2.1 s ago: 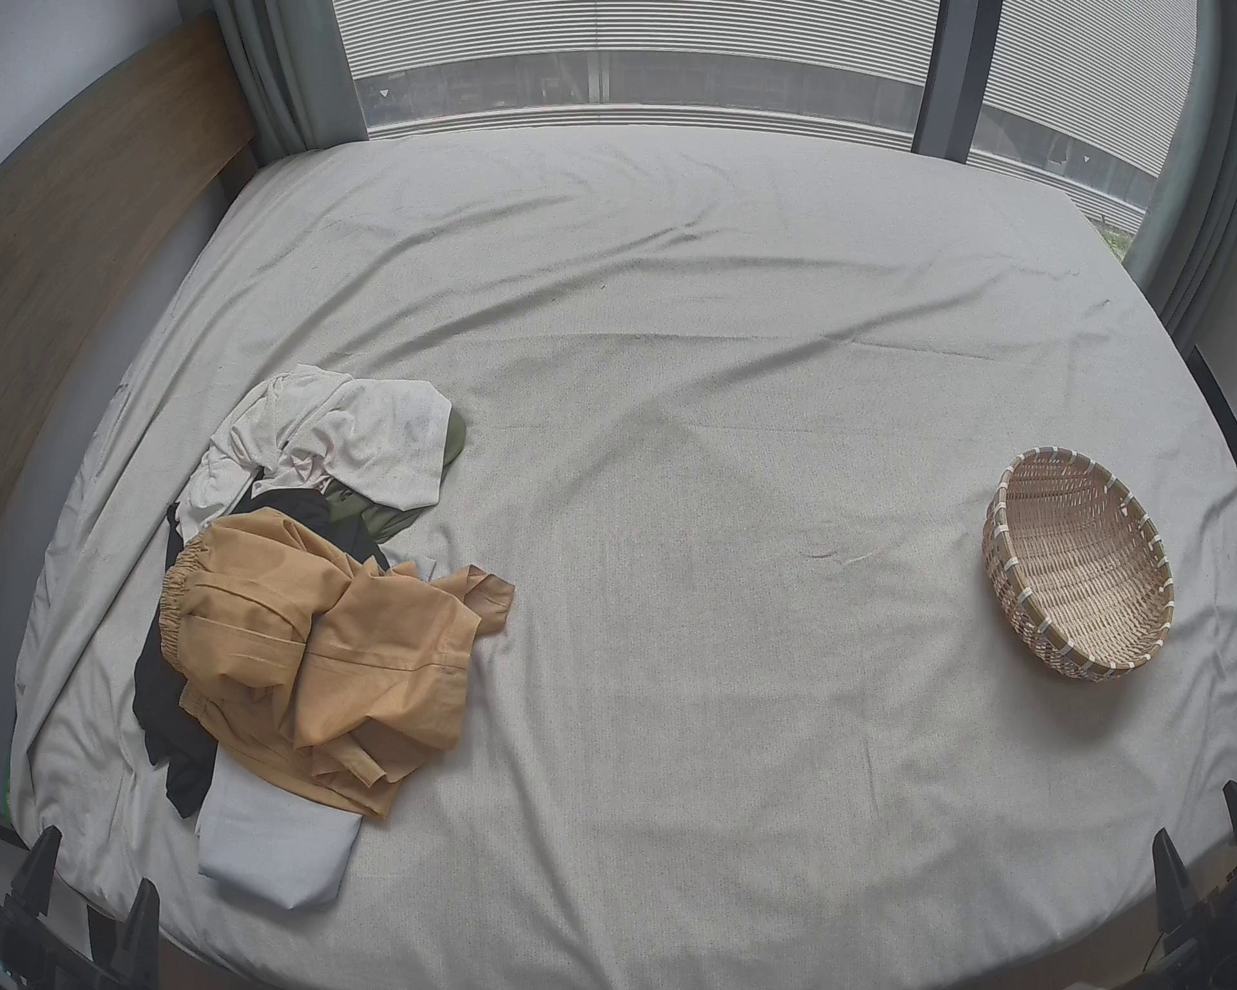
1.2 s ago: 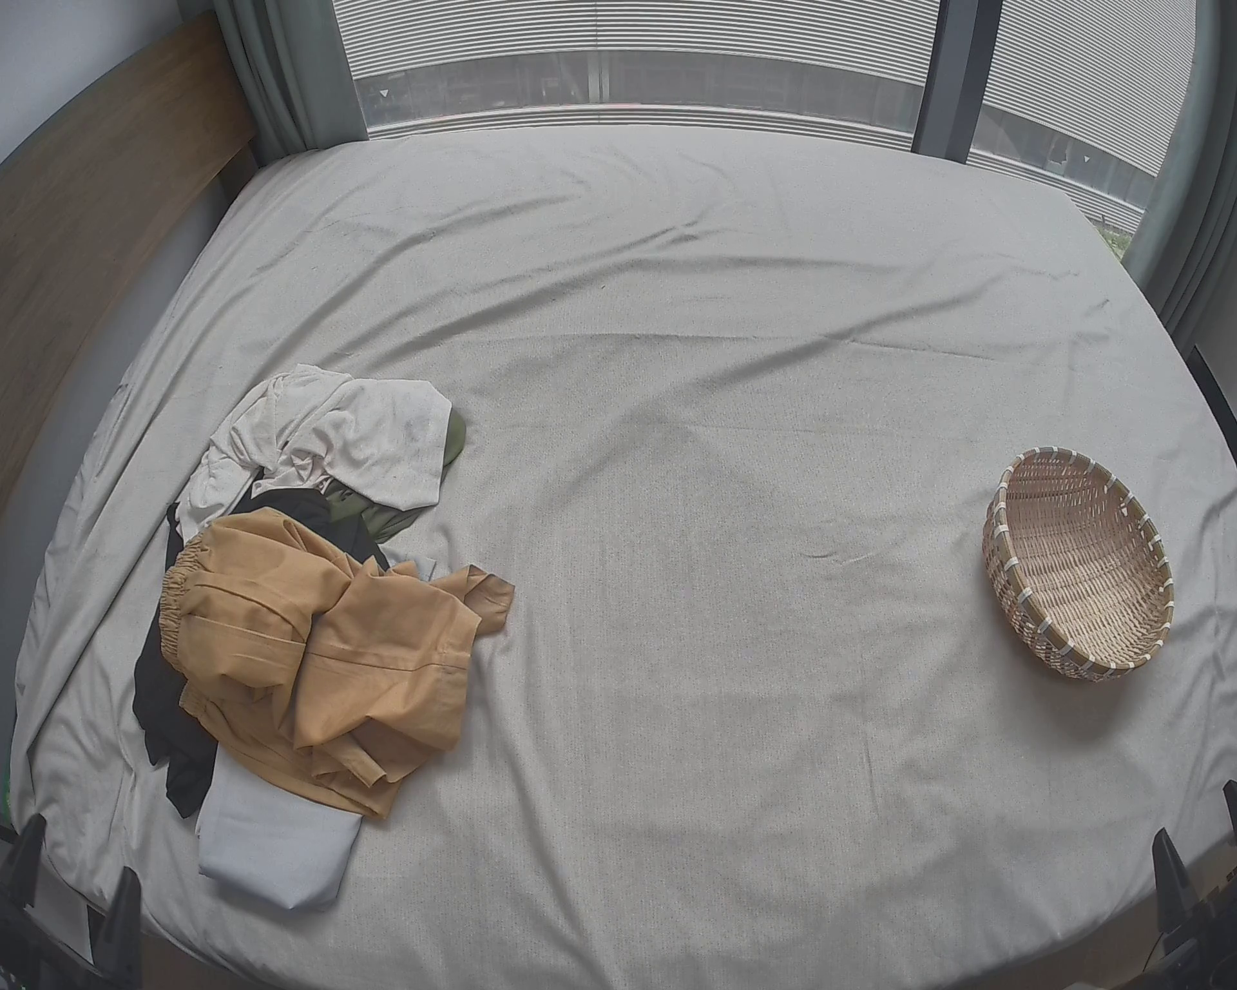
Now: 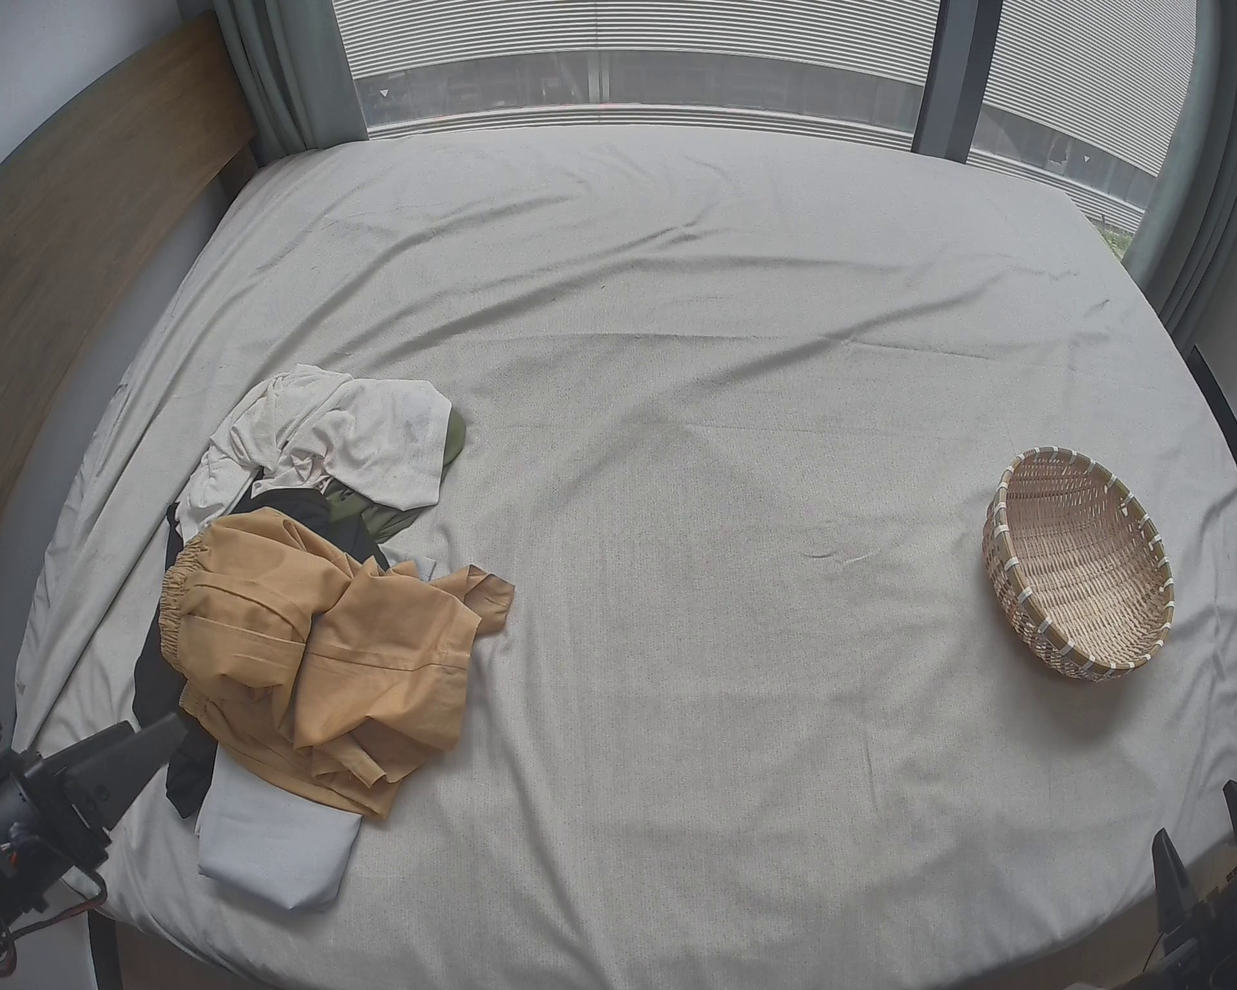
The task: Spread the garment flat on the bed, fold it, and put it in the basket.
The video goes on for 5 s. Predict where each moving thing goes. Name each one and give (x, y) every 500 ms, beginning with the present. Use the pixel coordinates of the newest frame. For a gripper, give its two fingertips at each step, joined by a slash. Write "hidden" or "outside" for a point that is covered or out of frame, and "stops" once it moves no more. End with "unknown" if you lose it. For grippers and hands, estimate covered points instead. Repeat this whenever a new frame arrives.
tan drawstring shorts: (323, 657) (323, 657) (323, 657) (323, 657) (323, 657) (323, 657) (323, 657) (323, 657) (327, 659) (345, 672) (400, 694)
robot's left gripper: (133, 721)/(179, 716) (190, 742)/(251, 724) (221, 768)/(286, 747) (258, 772)/(325, 749) (295, 777)/(361, 754) (311, 809)/(378, 787) (328, 797)/(392, 771) (353, 789)/(418, 763) (385, 773)/(390, 771) (432, 773)/(438, 771) (518, 760)/(524, 758)

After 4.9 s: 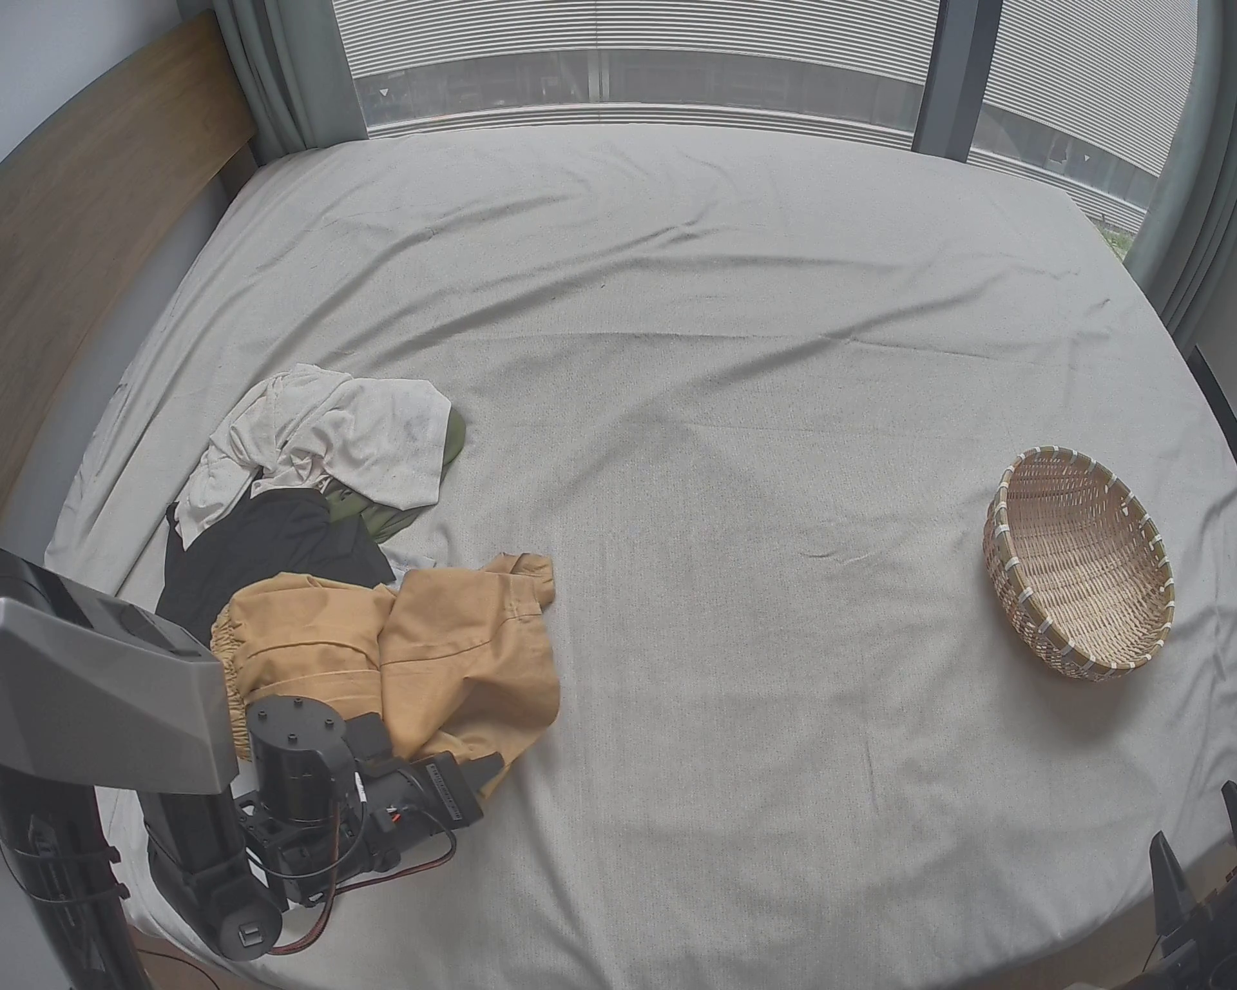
tan drawstring shorts: (387, 690) (456, 708) (511, 721) (564, 731) (628, 752) (644, 768) (644, 776) stops
robot's left gripper: (499, 761)/(505, 759) (582, 768)/(588, 766) (646, 783)/(653, 782) (704, 784)/(711, 784) (770, 813)/(778, 814) (779, 829)/(787, 830) (751, 840)/(830, 848) (732, 866)/(836, 884) (696, 833)/(814, 859) (518, 762)/(626, 775) (403, 724)/(496, 716)
robot's right gripper: (1164, 828)/(1229, 781) (1164, 828)/(1230, 781) (1165, 827)/(1230, 780) (1165, 827)/(1230, 780) (1165, 827)/(1230, 780) (1165, 827)/(1230, 780) (1165, 827)/(1230, 780) (1165, 827)/(1230, 780) (1164, 828)/(1230, 781) (1167, 825)/(1232, 778) outside

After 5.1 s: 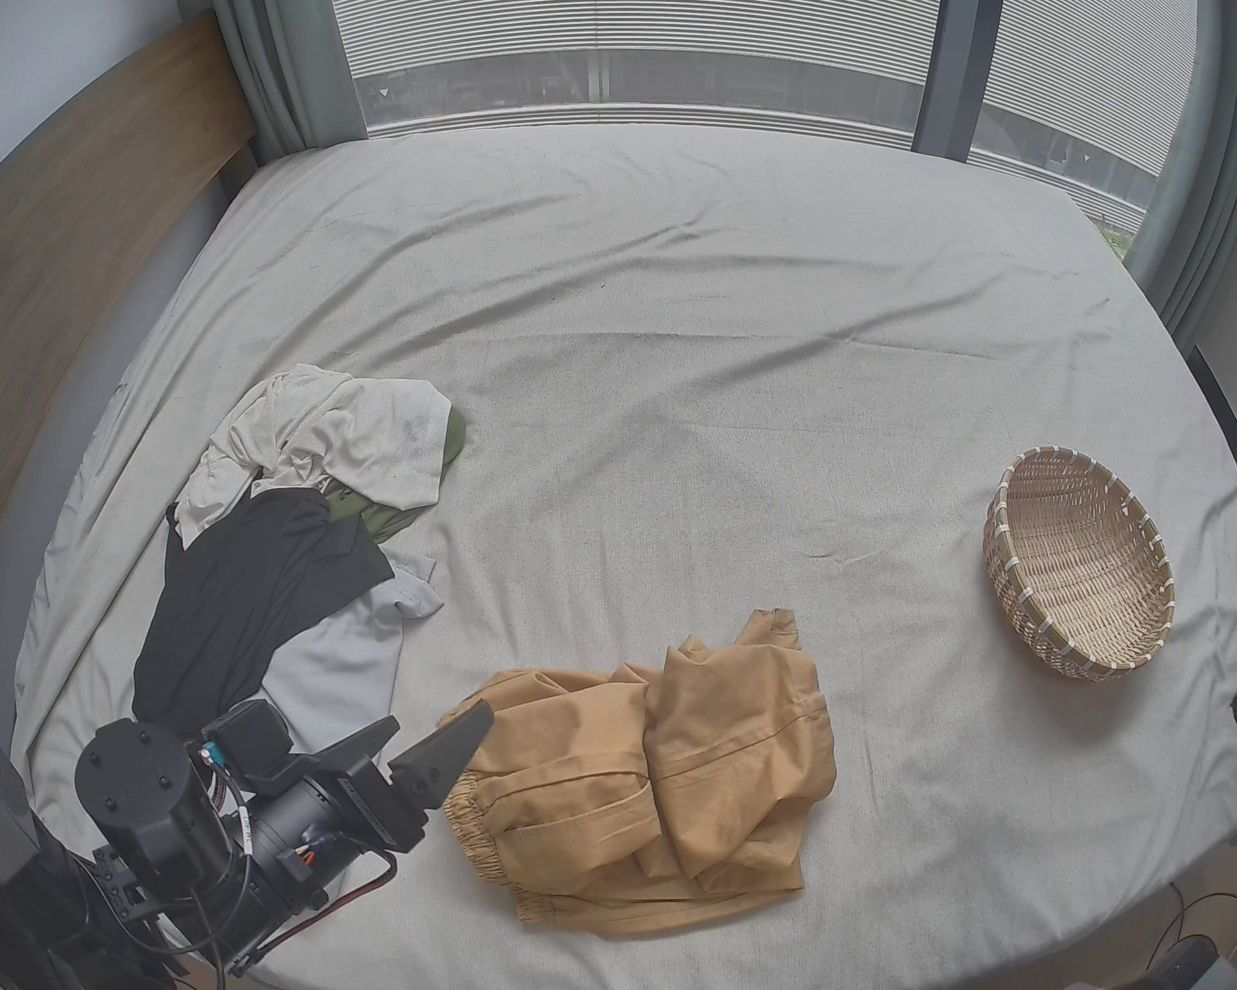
robot's left gripper: (390, 720)/(480, 708) (384, 748)/(465, 722) (400, 782)/(484, 760) (423, 827)/(511, 808) (469, 837)/(555, 820) (455, 837)/(542, 822) (474, 819)/(561, 801) (496, 765)/(578, 738) (503, 798)/(589, 778) (515, 801)/(594, 787) (520, 689)/(524, 687)
robot's right gripper: (1236, 673)/outside (1091, 545)/(1119, 541) (1006, 524)/(1043, 529) (964, 528)/(1003, 530) stops

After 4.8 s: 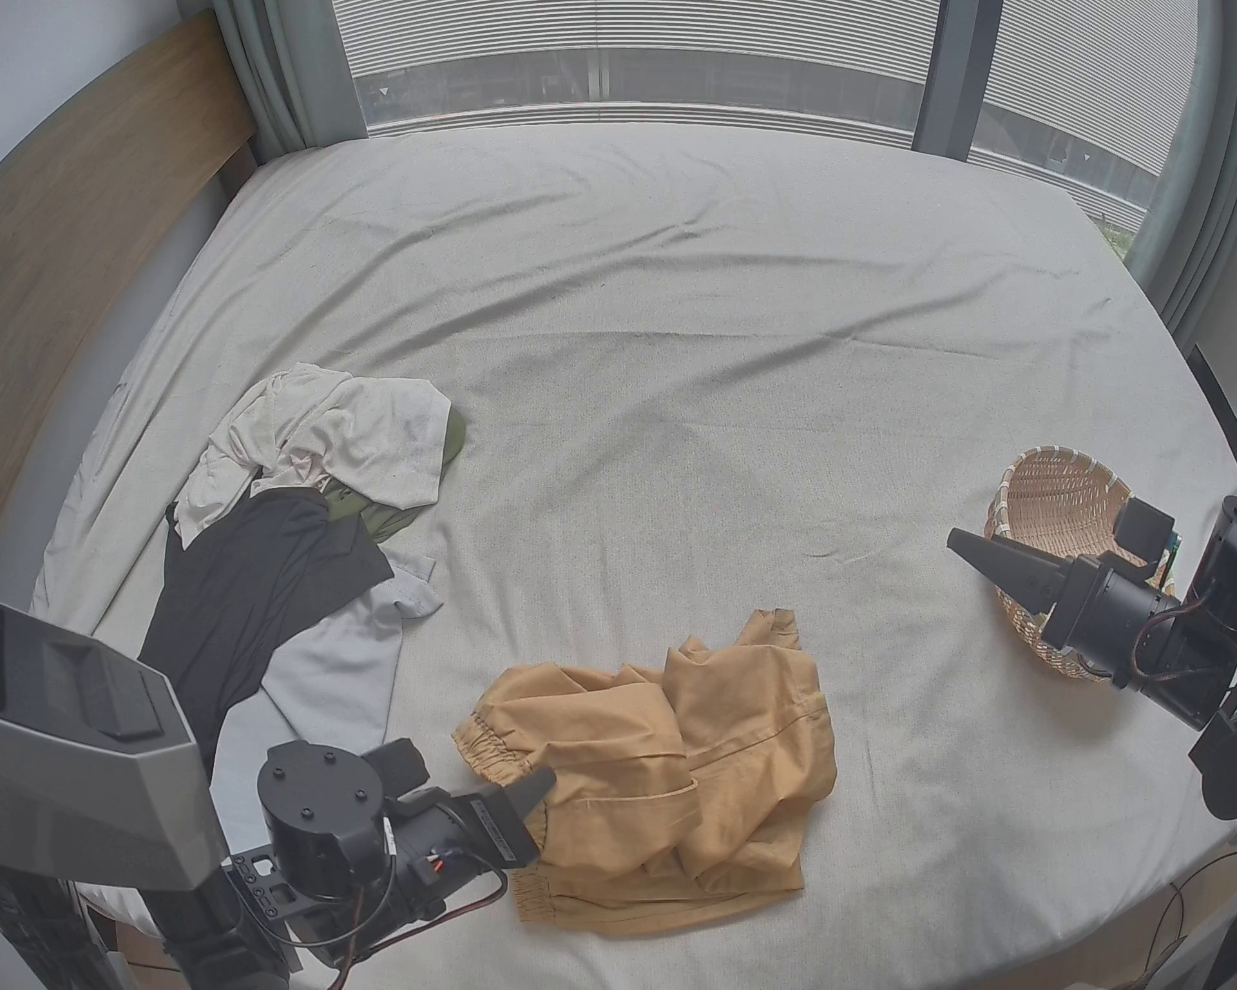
tan drawstring shorts: (655, 781) (654, 776) (653, 774) (653, 776) (653, 777) (651, 770) (649, 762) (624, 748) stops
robot's left gripper: (542, 764)/(548, 763) (513, 643)/(517, 641) (482, 676)/(557, 636) (491, 730)/(562, 703) (524, 700)/(528, 698) (543, 640)/(547, 638) (513, 636)/(515, 635) (445, 605)/(447, 604) (445, 615)/(447, 614) (448, 623)/(450, 621) (449, 628)/(451, 627)
robot's right gripper: (957, 529)/(997, 534) (956, 529)/(996, 534) (957, 530)/(996, 535) (956, 532)/(995, 537) (956, 530)/(996, 536) (951, 537)/(991, 541) (937, 558)/(979, 561) (914, 640)/(957, 633) (850, 723)/(900, 708) (822, 738)/(873, 723) (797, 738)/(850, 729)

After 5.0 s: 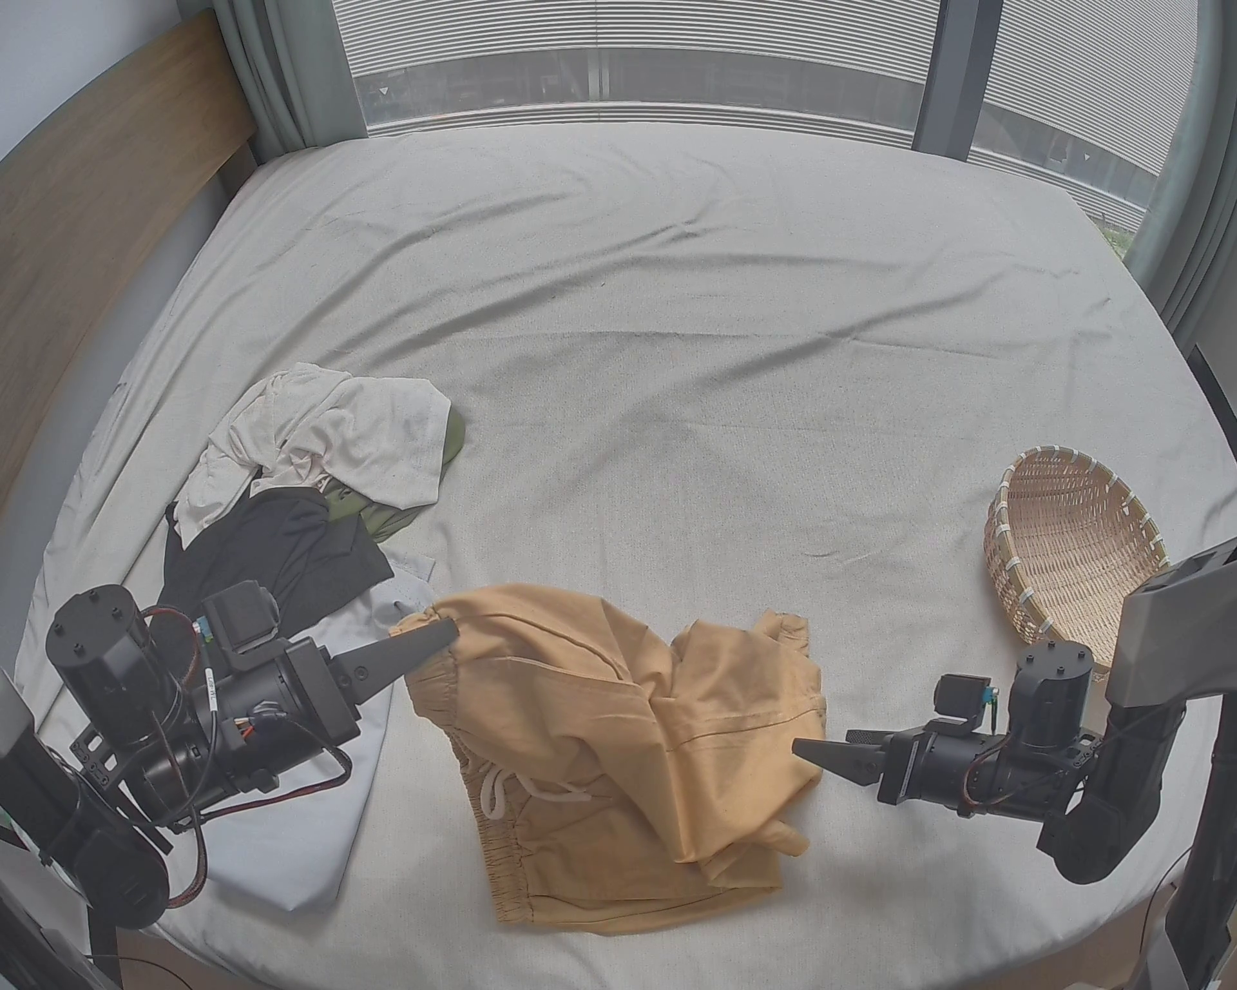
robot's left gripper: (449, 628)/(451, 627) (455, 636)/(457, 636) (461, 640)/(463, 640) (459, 635)/(461, 635) (459, 635)/(462, 635) (459, 630)/(461, 629) (449, 617)/(451, 616) (448, 615)/(451, 614) (450, 616)/(452, 615) (449, 614)/(452, 613) (450, 594)/(453, 593)
robot's right gripper: (797, 738)/(850, 729) (773, 701)/(826, 696) (759, 708)/(809, 706) (758, 712)/(804, 706) (780, 697)/(782, 697) (827, 705)/(829, 705) (860, 717)/(861, 717) (810, 732)/(830, 727) (784, 733)/(809, 730) (764, 735)/(789, 729) (779, 738)/(781, 737)

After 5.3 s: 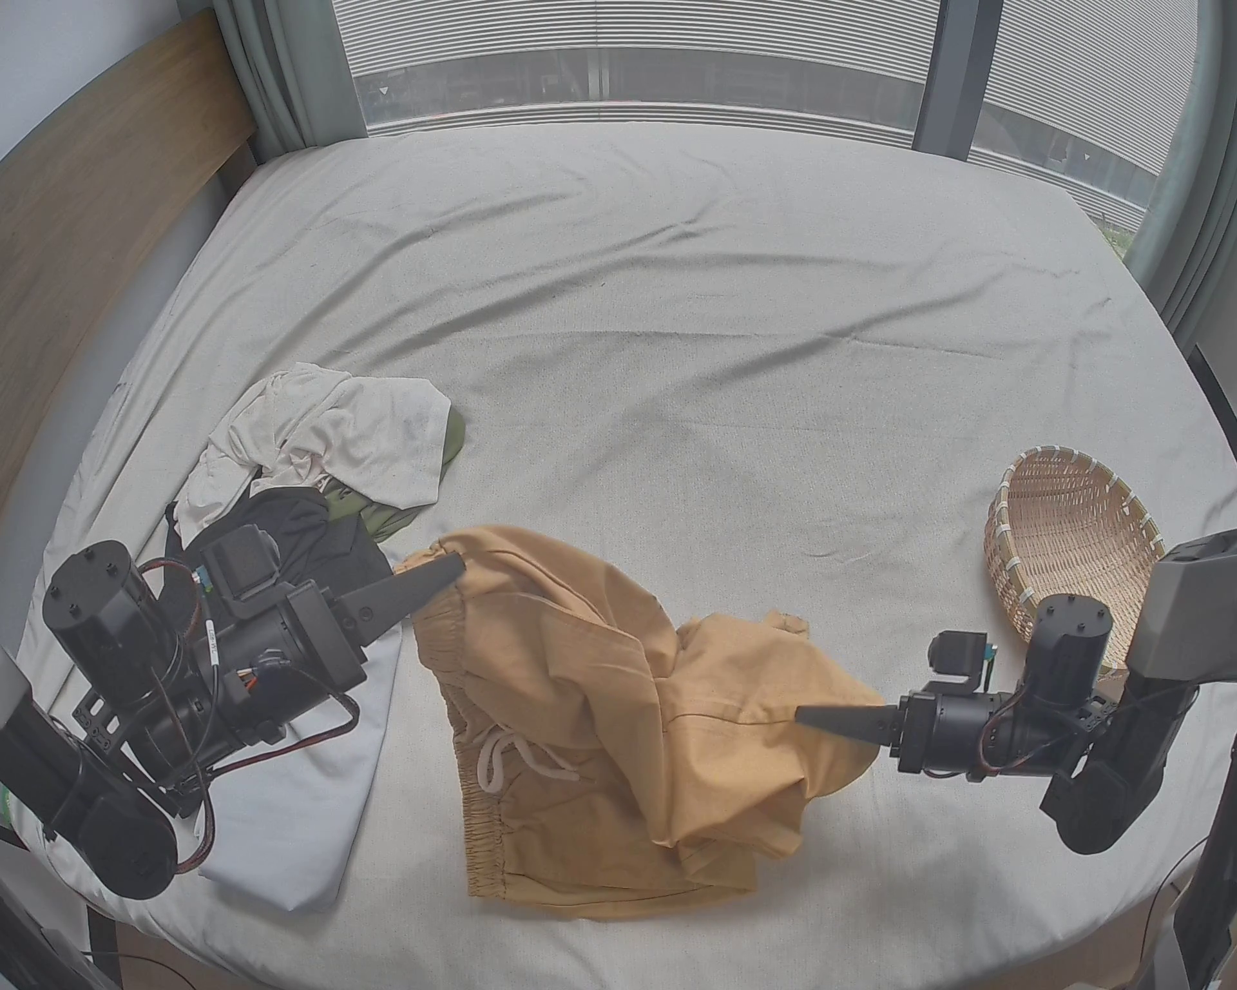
tan drawstring shorts: (617, 725) (643, 698) (669, 671) (692, 648) (700, 638) (705, 627) (705, 618) (705, 609) (705, 587) (703, 565) (692, 555)
robot's left gripper: (455, 557)/(457, 556) (457, 495)/(459, 494) (451, 499)/(453, 498) (409, 480)/(411, 479) (407, 487)/(409, 486) (391, 479)/(393, 478) (378, 468)/(379, 466) (367, 455)/(369, 453) (388, 458)/(389, 457) (388, 405)/(390, 403) (395, 388)/(397, 386)
robot's right gripper: (805, 699)/(806, 698) (908, 573)/(907, 573) (969, 519)/(968, 519) (1002, 492)/(1001, 491) (1020, 474)/(1019, 474) (1041, 464)/(1041, 464) (1053, 449)/(1052, 449) (1057, 438)/(1056, 439) (1051, 433)/(1050, 434) (1020, 368)/(1020, 369) (994, 340)/(994, 342)

